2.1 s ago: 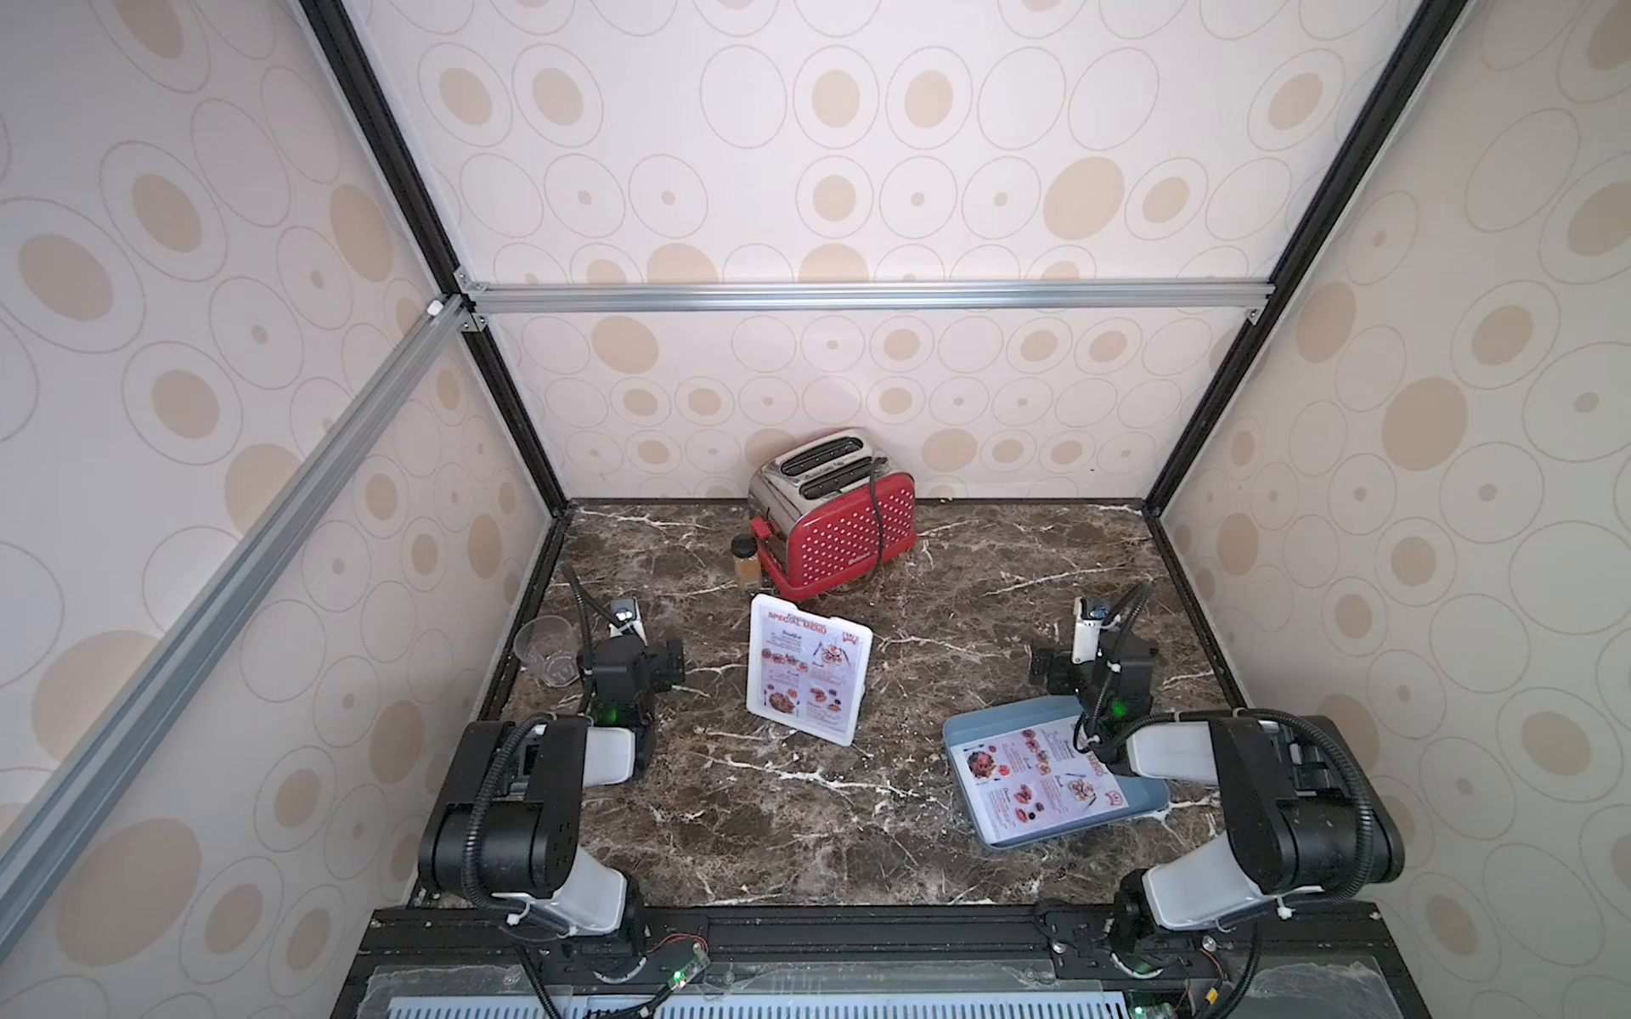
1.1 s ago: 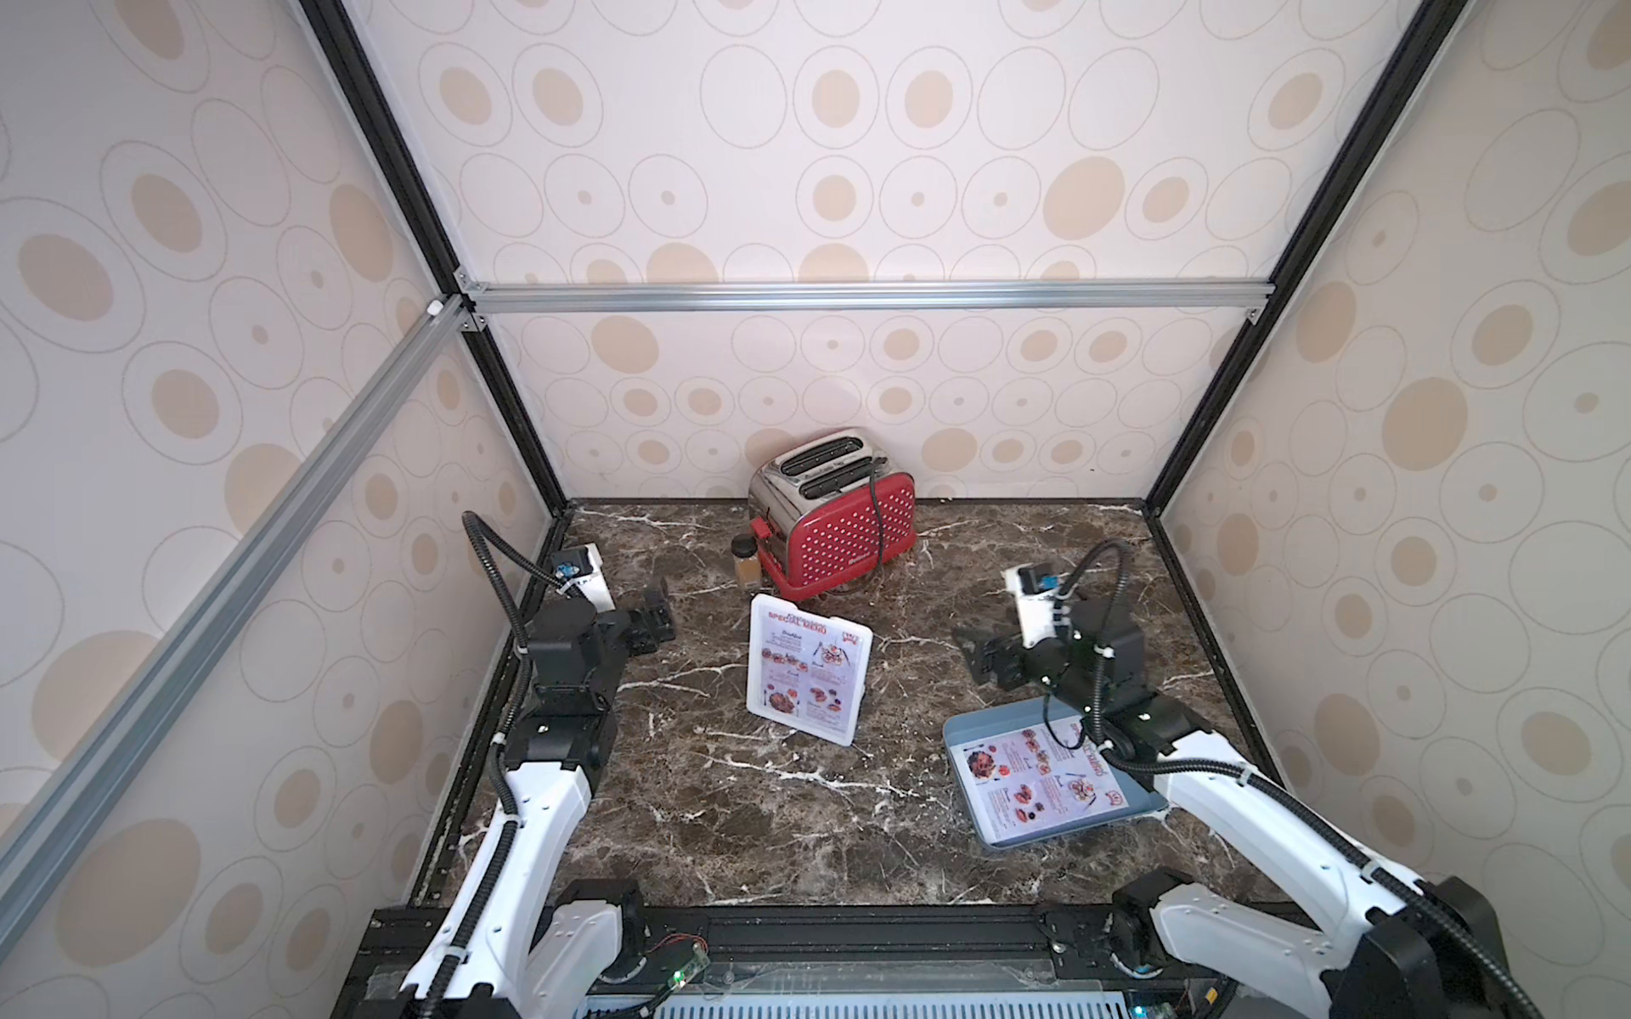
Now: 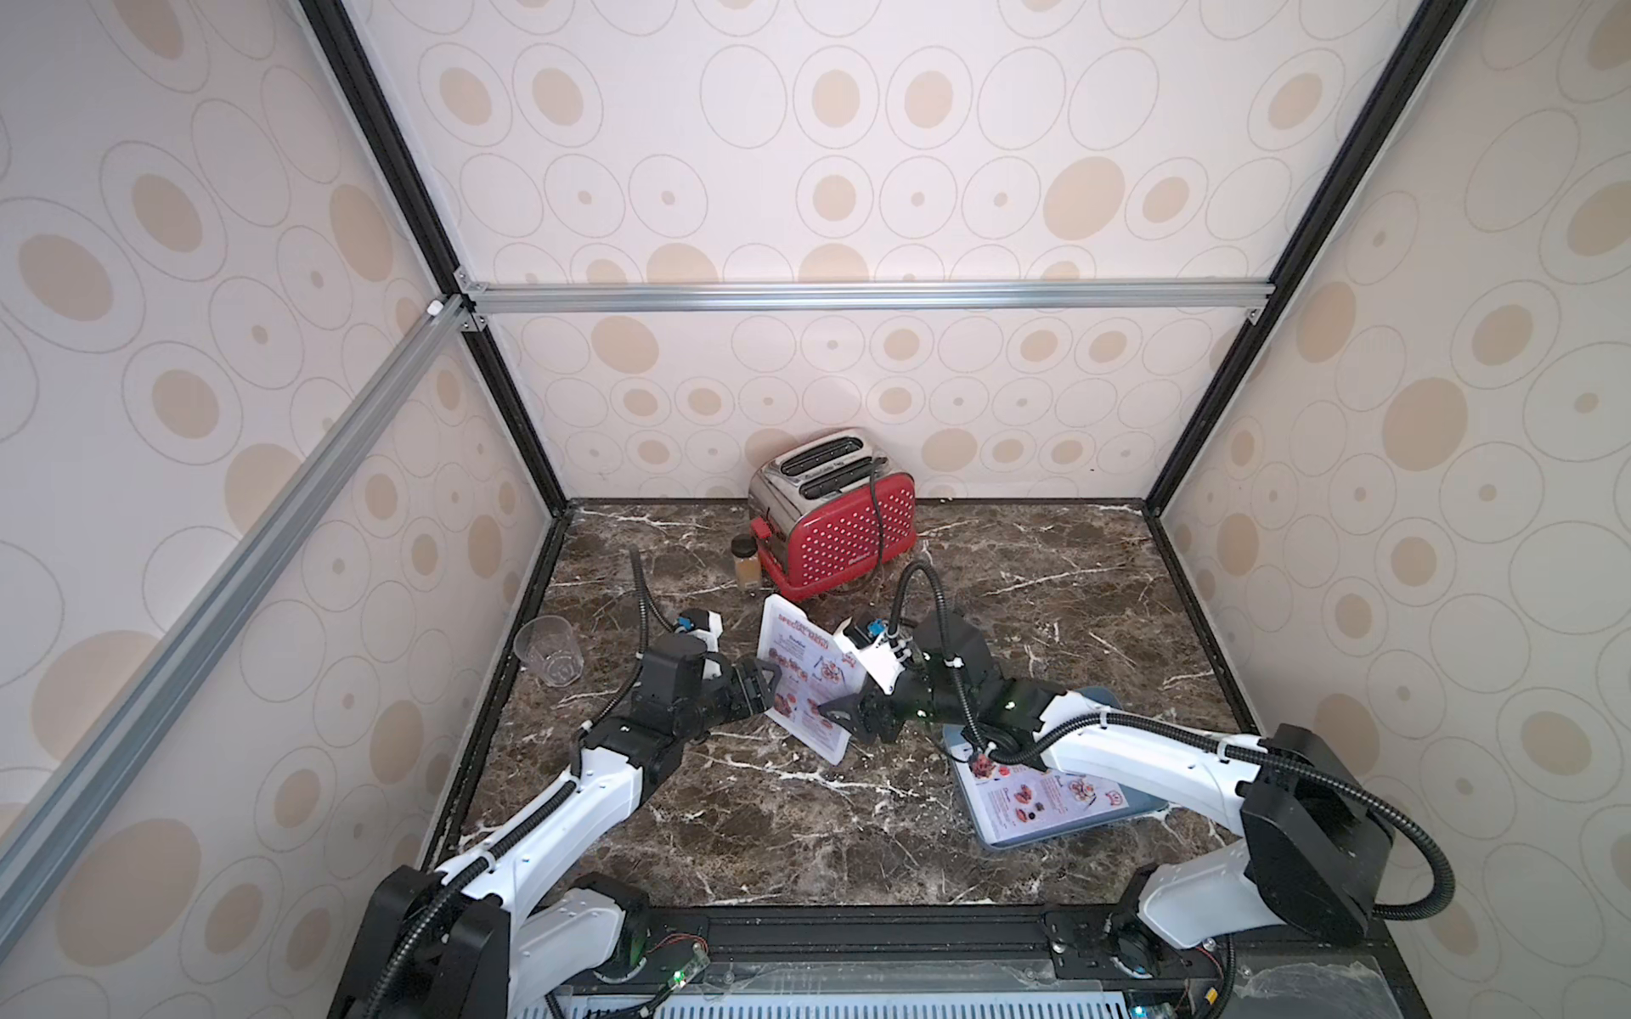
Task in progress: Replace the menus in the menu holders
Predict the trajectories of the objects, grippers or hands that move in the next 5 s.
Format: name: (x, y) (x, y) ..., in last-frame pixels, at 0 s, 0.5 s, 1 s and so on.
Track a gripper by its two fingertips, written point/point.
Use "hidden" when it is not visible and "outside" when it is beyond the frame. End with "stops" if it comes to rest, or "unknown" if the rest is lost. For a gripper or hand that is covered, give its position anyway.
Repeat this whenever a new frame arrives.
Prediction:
robot's right gripper: (821, 709)/(842, 674) (828, 736)/(849, 699) (813, 638)/(831, 635) (816, 656)/(832, 654) (812, 652)/(827, 650) (813, 656)/(822, 655) (816, 654)/(822, 654) (819, 647)/(824, 647) stops

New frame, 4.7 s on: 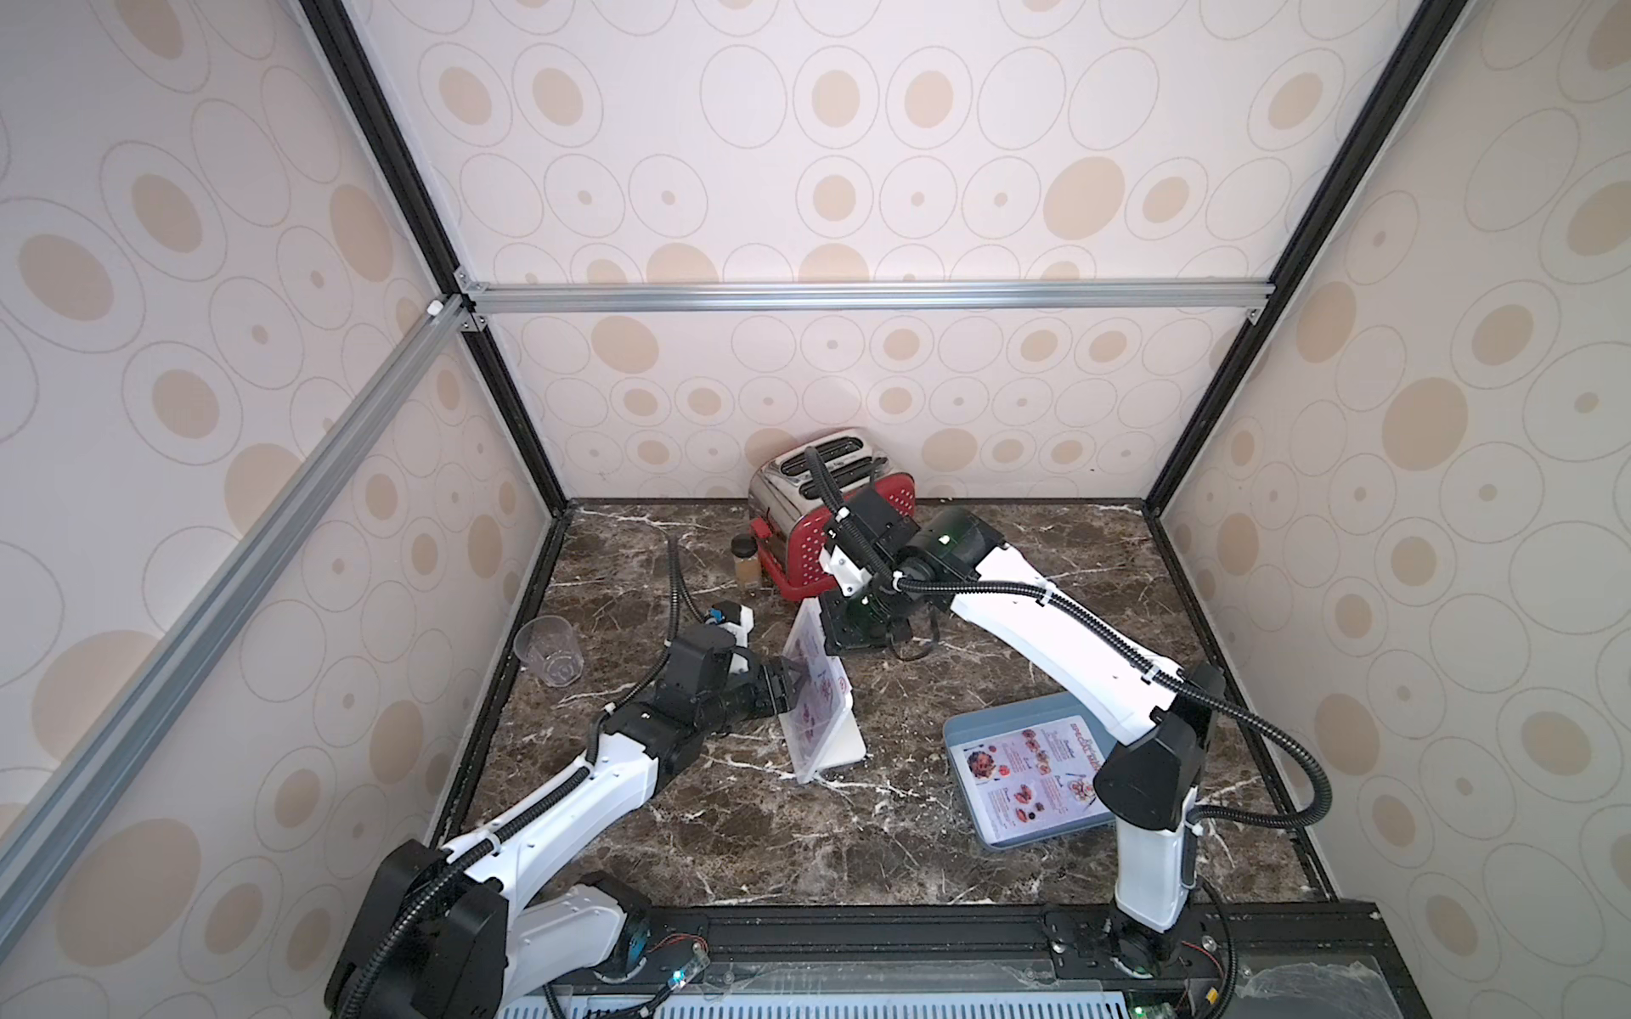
printed menu sheet: (810, 690) (814, 682) (830, 648) (829, 616) (780, 627) (655, 813) (645, 836) (657, 794) stops
robot's left gripper: (773, 680)/(807, 670) (773, 680)/(807, 670) (753, 642)/(795, 637) (717, 575)/(768, 578) (549, 568)/(614, 541) (401, 611)/(472, 562) (397, 637)/(469, 587) (441, 649)/(509, 605) (454, 650)/(522, 608) (495, 639)/(561, 600) (632, 620)/(689, 597)
robot's right gripper: (828, 650)/(833, 650) (834, 649)/(834, 649) (850, 625)/(850, 625) (874, 585)/(874, 585) (788, 635)/(788, 635) (665, 810)/(665, 810) (675, 774)/(675, 774) (682, 729)/(682, 729) (666, 717)/(672, 691) (711, 682)/(727, 652) (828, 707)/(871, 686)

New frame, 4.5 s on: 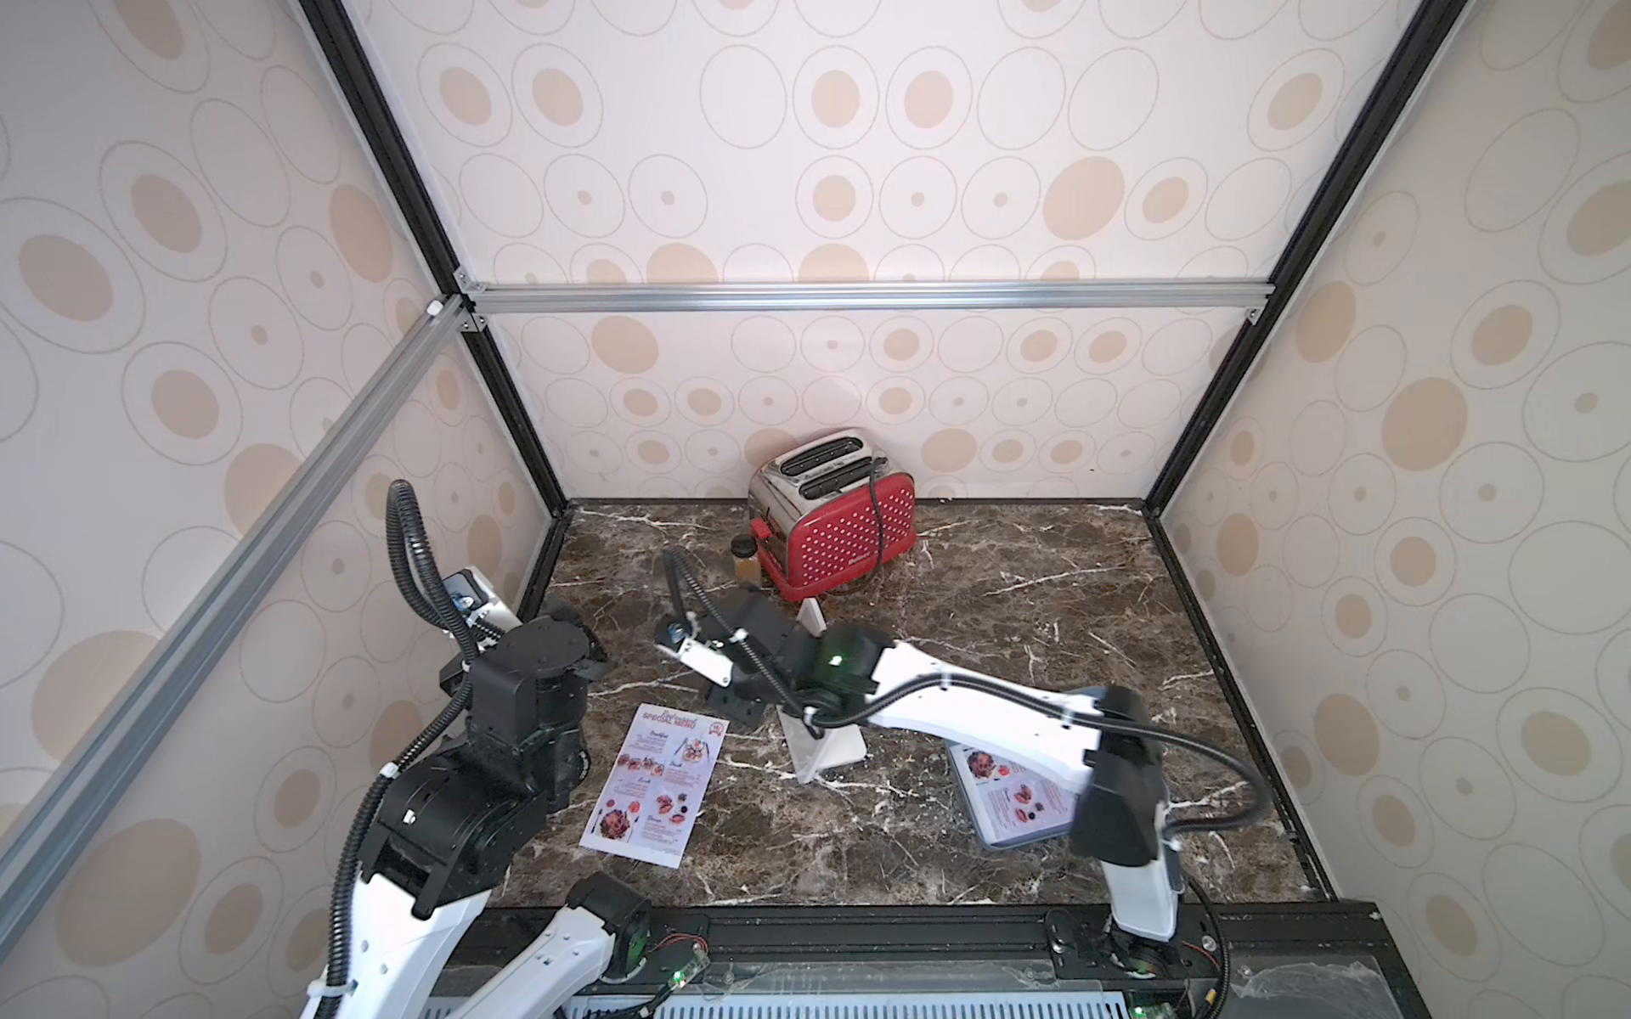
printed menu sheet: (1040, 777) (1040, 777) (1040, 777) (1040, 777) (1040, 777) (1040, 777) (1040, 777) (1039, 777) (1035, 773) (1019, 748) (1013, 745)
blue plastic tray: (1055, 769) (1055, 769) (1055, 769) (1055, 769) (1055, 769) (1055, 769) (1055, 769) (1055, 769) (1050, 764) (1036, 743) (1026, 737)
robot's left gripper: (489, 641)/(555, 601) (626, 620)/(683, 596) (664, 628)/(718, 607) (661, 633)/(715, 613) (700, 582)/(754, 568) (911, 640)/(970, 648) (938, 735)/(991, 739) (941, 765)/(968, 764) (943, 750)/(948, 749) (939, 695)/(939, 695) (939, 683)/(940, 683)
robot's right gripper: (704, 687)/(718, 657) (824, 702)/(866, 680) (836, 719)/(876, 707) (834, 701)/(851, 695) (900, 673)/(938, 660) (1073, 692)/(1114, 707) (1076, 715)/(1113, 738) (1080, 724)/(1114, 750) (1078, 725)/(1112, 751) (1074, 725)/(1107, 751) (1064, 725)/(1100, 753)

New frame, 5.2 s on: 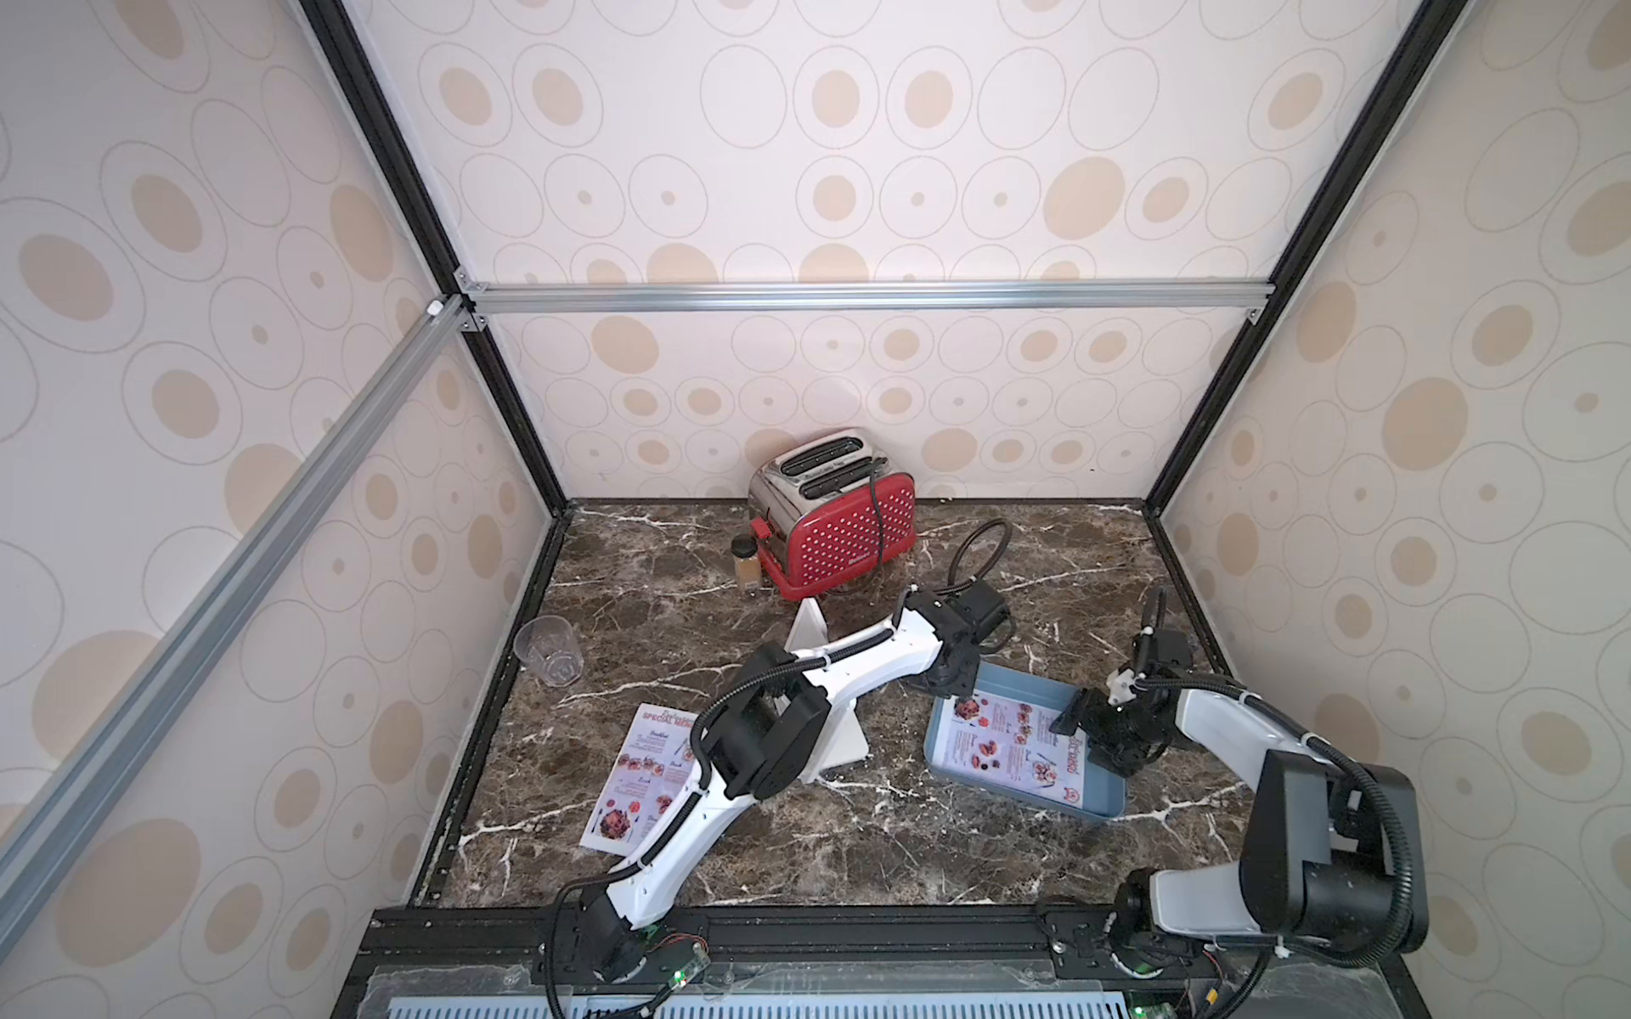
printed menu sheet: (1012, 744) (994, 726) (987, 721) (982, 717) (981, 714) (980, 712) (979, 706) (979, 702) (980, 699) (986, 693) (1017, 675)
robot's left gripper: (940, 683)/(940, 683) (930, 679)/(948, 682) (922, 607)/(967, 625) (958, 697)/(992, 754) (960, 699)/(988, 761) (956, 700)/(975, 751) (957, 705)/(967, 731) (962, 700)/(970, 715) (961, 701)/(970, 716) (960, 698)/(973, 721) (977, 678)/(1014, 737)
robot's right gripper: (1053, 728)/(1087, 755) (1017, 706)/(1042, 732) (1009, 701)/(1030, 727) (1006, 700)/(1025, 726) (1005, 700)/(1023, 726) (1003, 700)/(1021, 726) (1009, 694)/(1028, 723) (1031, 697)/(1049, 742) (1027, 676)/(1030, 720) (1027, 680)/(1026, 690) (1047, 658)/(1047, 658)

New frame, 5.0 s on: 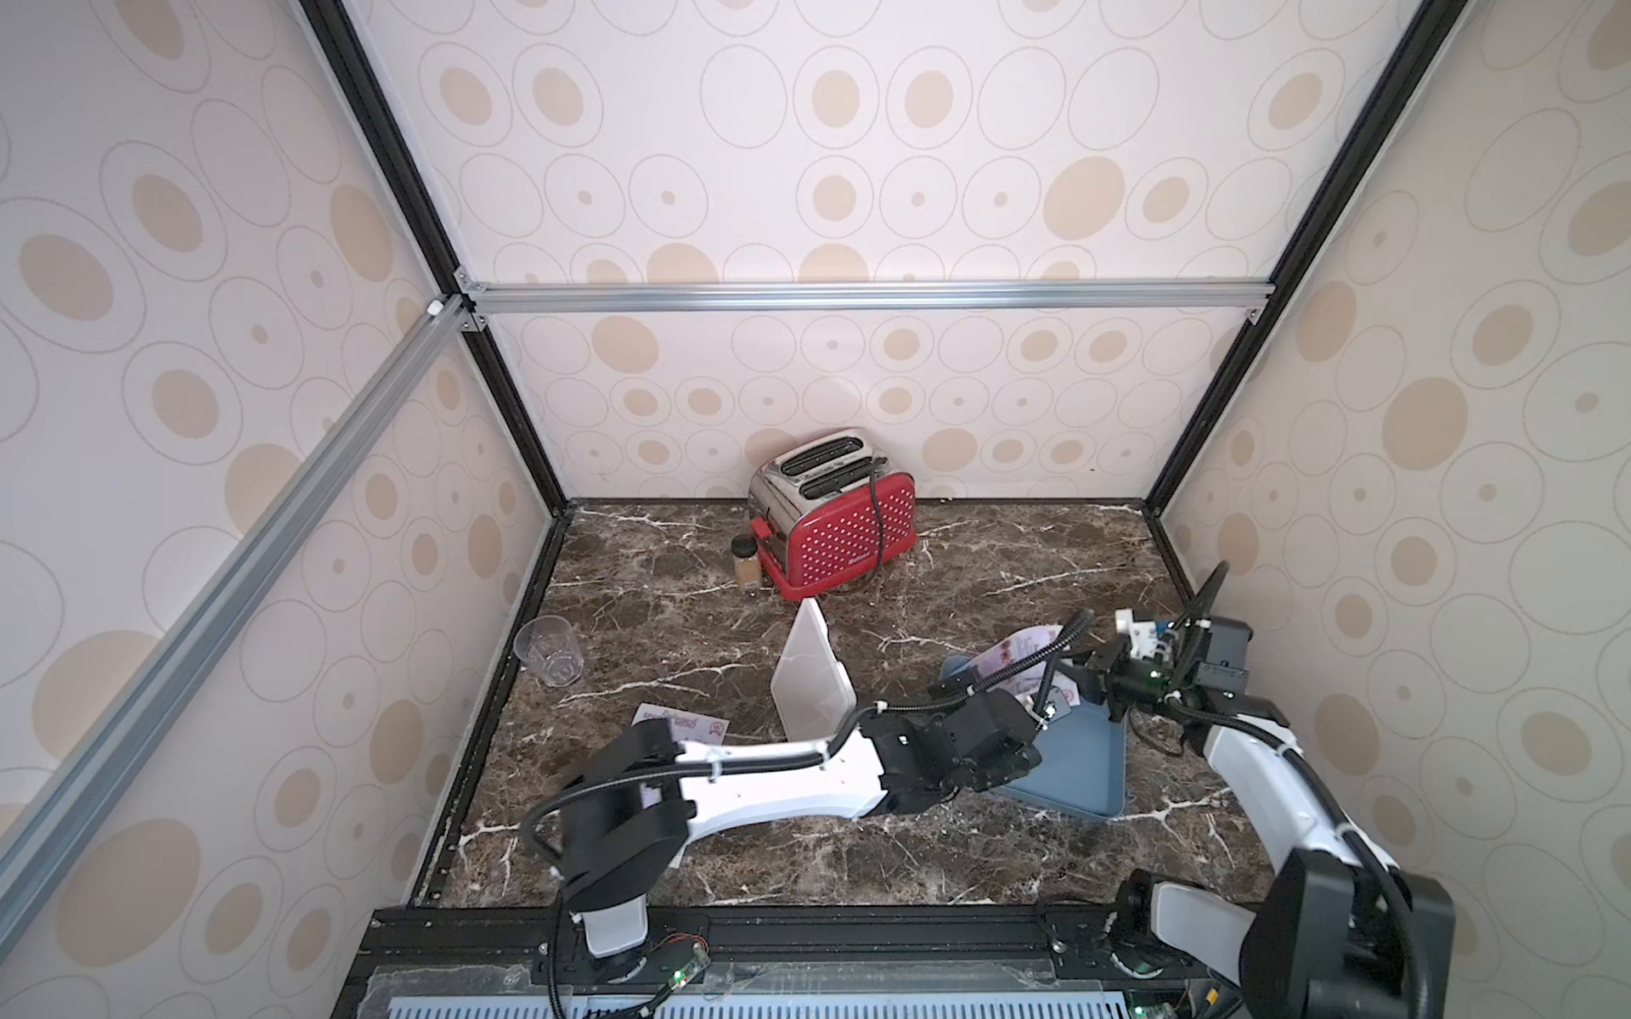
printed menu sheet: (1017, 675) (1024, 637) (958, 636) (892, 635) (883, 628) (872, 633) (873, 624) (877, 616) (874, 611) (884, 571) (889, 551)
robot's left gripper: (977, 678)/(1014, 737) (794, 504)/(865, 515) (716, 536)/(777, 527) (708, 563)/(766, 549) (735, 589)/(790, 582) (823, 549)/(849, 583) (852, 585)/(853, 600) (849, 590)/(849, 596) (850, 587)/(850, 587) (850, 563)/(850, 563) (848, 540)/(848, 540)
robot's right gripper: (1047, 658)/(1047, 658) (1012, 621)/(1012, 621) (877, 663)/(877, 663) (898, 606)/(898, 606) (908, 591)/(908, 591) (893, 595)/(893, 595) (899, 596)/(899, 596) (909, 592)/(909, 592) (908, 590)/(910, 586) (962, 631)/(1002, 589) (919, 698)/(941, 649)

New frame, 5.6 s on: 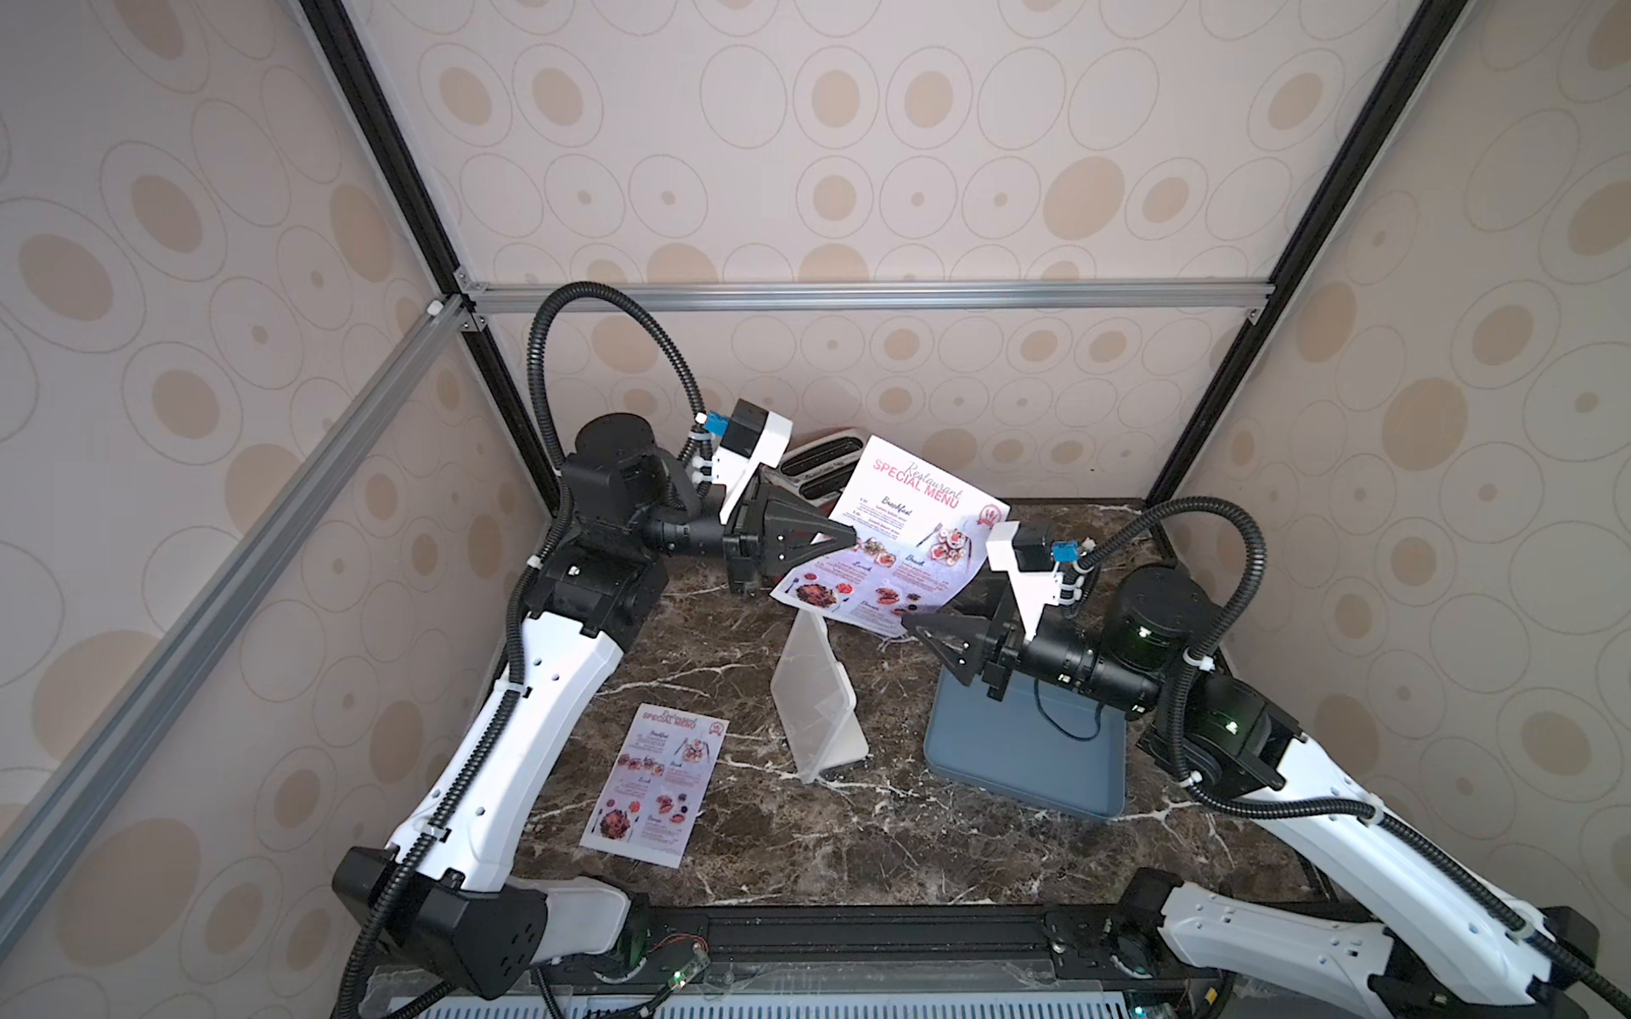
printed menu sheet: (892, 538) (887, 553) (900, 553) (892, 618) (909, 648) (921, 657) stops
robot's left gripper: (848, 538)/(848, 538) (849, 537)/(849, 537) (787, 511)/(828, 550) (633, 568)/(697, 539) (687, 597)/(743, 568) stops
robot's right gripper: (904, 617)/(922, 585) (907, 601)/(911, 592) (903, 596)/(903, 596) (874, 659)/(874, 659) (918, 672)/(918, 672) stops

